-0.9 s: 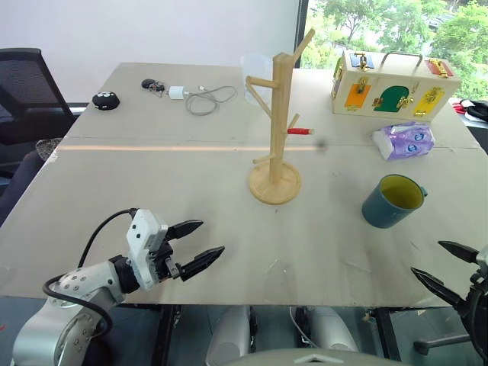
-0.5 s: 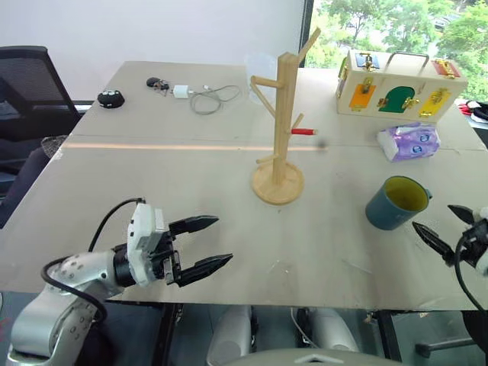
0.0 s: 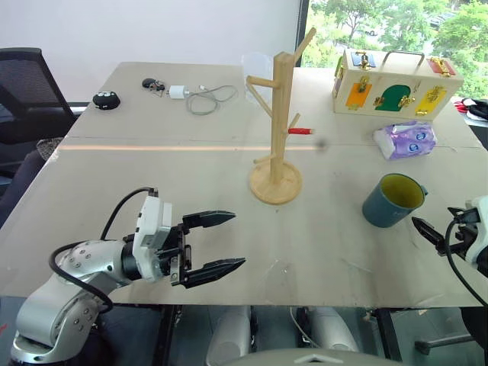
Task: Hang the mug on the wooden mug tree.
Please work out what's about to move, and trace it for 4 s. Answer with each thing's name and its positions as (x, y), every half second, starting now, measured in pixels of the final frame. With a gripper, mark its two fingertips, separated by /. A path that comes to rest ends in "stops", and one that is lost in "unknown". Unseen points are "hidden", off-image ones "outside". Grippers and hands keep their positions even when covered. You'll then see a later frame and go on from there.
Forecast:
blue mug with yellow-green interior: (393, 201) (393, 201) (393, 201) (378, 190) (352, 172) (325, 155) (310, 156) (303, 158) (295, 160)
left gripper: (236, 215)/(246, 259) (240, 213)/(251, 258) (245, 210)/(255, 256) (241, 204)/(252, 248) (230, 201)/(243, 241) (219, 197)/(234, 235) (208, 194)/(224, 231) (195, 192)/(209, 228) (181, 189)/(194, 225)
right gripper: (447, 207)/(412, 217) (438, 204)/(406, 211) (429, 200)/(400, 206) (399, 180)/(378, 191) (360, 157)/(347, 171) (321, 134)/(316, 150) (312, 134)/(307, 152) (319, 135)/(312, 155) (326, 137)/(316, 158)

